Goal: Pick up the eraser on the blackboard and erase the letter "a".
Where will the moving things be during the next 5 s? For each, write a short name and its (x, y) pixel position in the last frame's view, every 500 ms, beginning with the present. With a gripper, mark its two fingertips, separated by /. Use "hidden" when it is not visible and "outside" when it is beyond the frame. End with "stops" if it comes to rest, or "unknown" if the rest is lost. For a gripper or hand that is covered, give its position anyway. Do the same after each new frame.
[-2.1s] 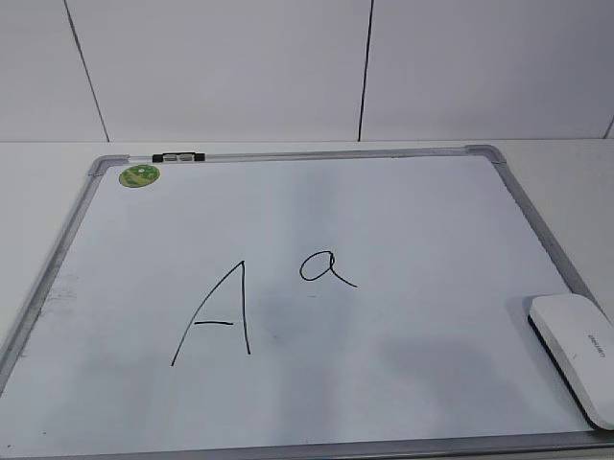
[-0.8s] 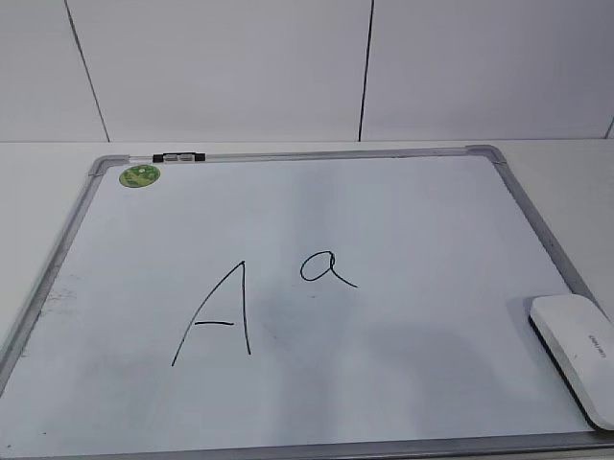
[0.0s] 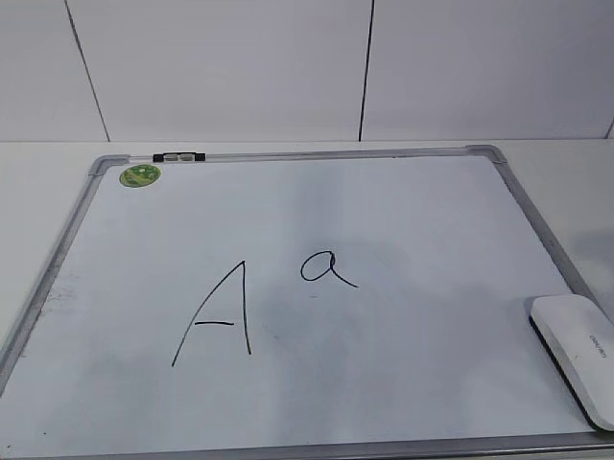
robot's right gripper: outside outside outside outside (598, 376)/outside (575, 364)/outside (568, 366)/outside (567, 374)/outside (573, 373)/outside (571, 372)/outside (565, 368)/outside

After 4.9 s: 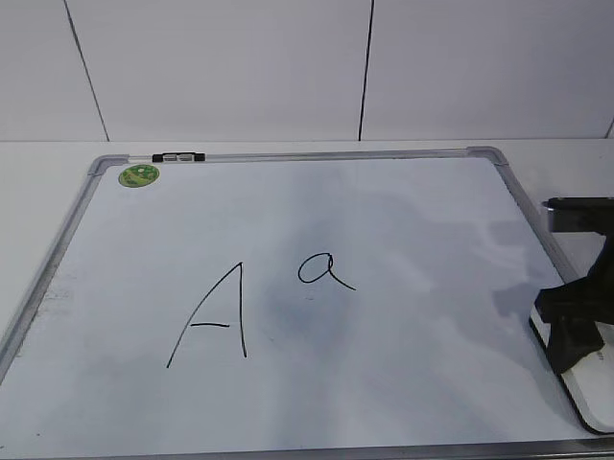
white eraser: (586, 364) (549, 330) (512, 296) (476, 266) (441, 252) (438, 261) (433, 262) (426, 272) (421, 284) stops
robot's left gripper: outside outside outside outside outside outside outside outside (47, 234)/(73, 231) (68, 251)/(91, 248) (71, 257)/(91, 254)
robot's right gripper: (569, 374)/outside (551, 339)/(611, 340) (487, 271)/(540, 267) (443, 265)/(492, 253) (413, 247)/(461, 230) (409, 258)/(456, 240) (403, 260)/(451, 243) (398, 266)/(446, 250) (392, 282)/(439, 266) stops

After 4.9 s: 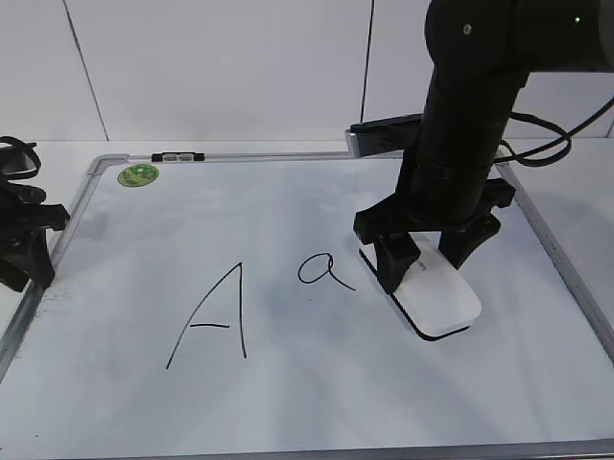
white eraser: (420, 286) (420, 286) (420, 286) (403, 270) (384, 273) (376, 277) (360, 286) (333, 301) (336, 299) (351, 289) (366, 278)
robot's left gripper: (69, 257)/(92, 255) (75, 255)/(90, 254) (83, 253)/(85, 253) stops
robot's right gripper: (392, 283)/(438, 267) (392, 284)/(438, 267) (392, 284)/(438, 267) (379, 272)/(424, 256) (358, 272)/(400, 257) (354, 277)/(394, 262) (330, 290)/(370, 269) (309, 304)/(348, 277) (313, 300)/(354, 275) (320, 295)/(360, 272) (350, 276)/(390, 258)

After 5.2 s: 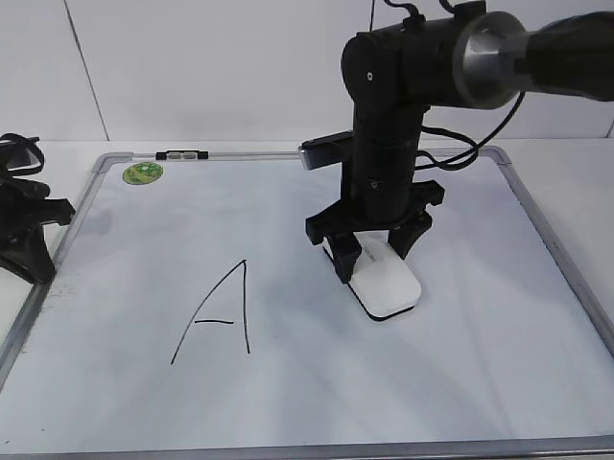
white eraser: (372, 274) (406, 216) (460, 179) (512, 174) (540, 195) (539, 217) (538, 239) (535, 240) stops
robot's right gripper: (353, 273)/(394, 256) (381, 213)/(425, 195) (435, 166)/(484, 155) (487, 160)/(539, 154) (515, 188)/(567, 184) (500, 227)/(549, 222) (514, 238)/(562, 236) (510, 239)/(558, 238) (509, 243)/(556, 242) (508, 243)/(556, 242) (499, 244)/(557, 243)

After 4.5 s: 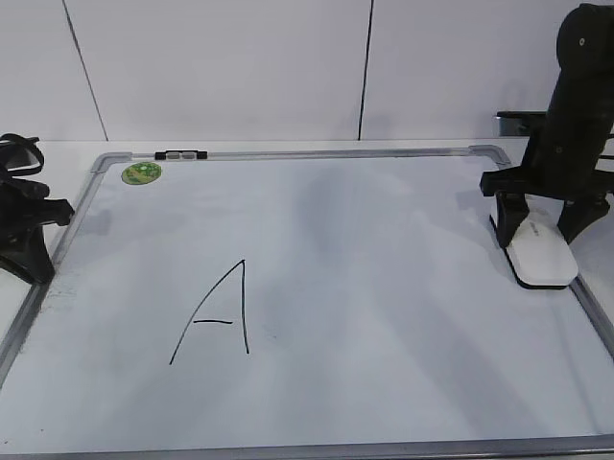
robot's left gripper: (84, 250)/(87, 250) (84, 250)/(87, 250) (58, 247)/(101, 245) (42, 187)/(91, 186) (12, 141)/(68, 141) outside/(9, 48) outside outside outside outside outside
robot's right gripper: (508, 243)/(556, 242) (499, 244)/(557, 243) (499, 244)/(557, 243) (495, 217)/(553, 216) (520, 142)/(585, 142) (600, 60)/outside outside outside outside outside outside

